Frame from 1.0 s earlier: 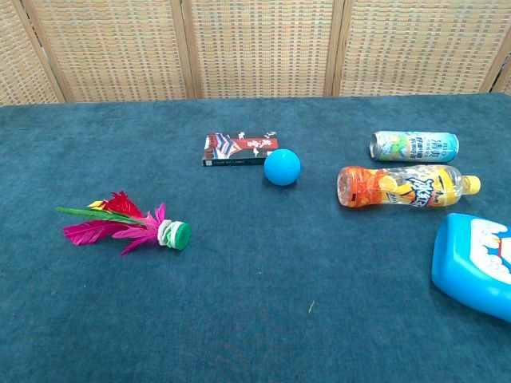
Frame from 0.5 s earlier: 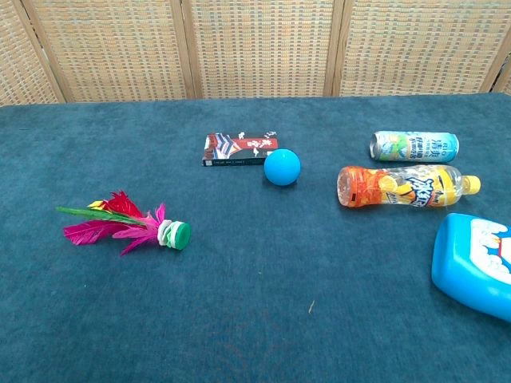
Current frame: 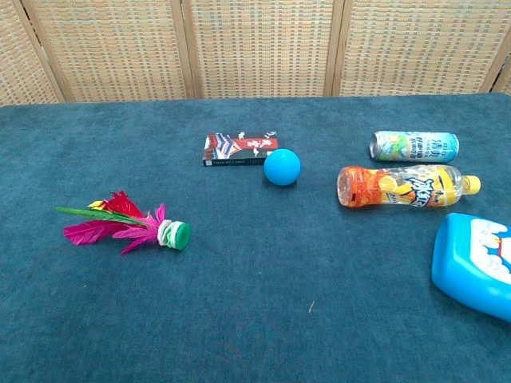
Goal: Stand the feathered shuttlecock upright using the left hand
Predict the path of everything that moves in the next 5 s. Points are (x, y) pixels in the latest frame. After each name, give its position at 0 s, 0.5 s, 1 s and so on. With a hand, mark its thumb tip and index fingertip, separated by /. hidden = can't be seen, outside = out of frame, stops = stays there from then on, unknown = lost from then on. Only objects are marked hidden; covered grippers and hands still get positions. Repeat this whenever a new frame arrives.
multicolored feathered shuttlecock: (128, 224) (128, 224) (128, 224) (128, 224) (128, 224) (128, 224) (128, 224) (101, 188) (76, 136) (83, 145) (93, 163)
five-fingered robot hand: outside outside (3, 192)/(30, 160) (49, 209)/(63, 193) (56, 221)/(69, 205) (73, 223)/(85, 208) (80, 220)/(81, 212) (65, 164)/(65, 156) (39, 111)/(36, 104) (50, 123)/(49, 117) (61, 142)/(64, 137)

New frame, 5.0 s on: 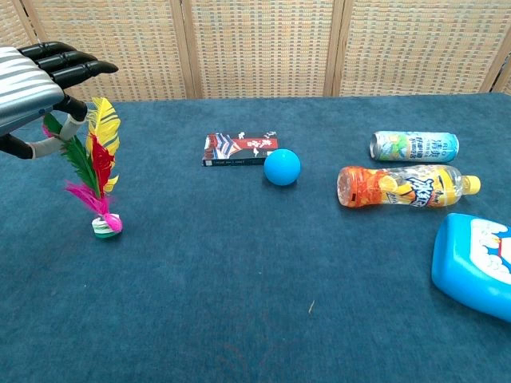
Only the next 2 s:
multicolored feathered shuttlecock: (93, 163) (95, 167) (88, 172) (81, 173) (81, 173)
five-fingered robot hand: (61, 142)/(64, 137) (62, 151)/(95, 120) (53, 160)/(126, 85) outside outside

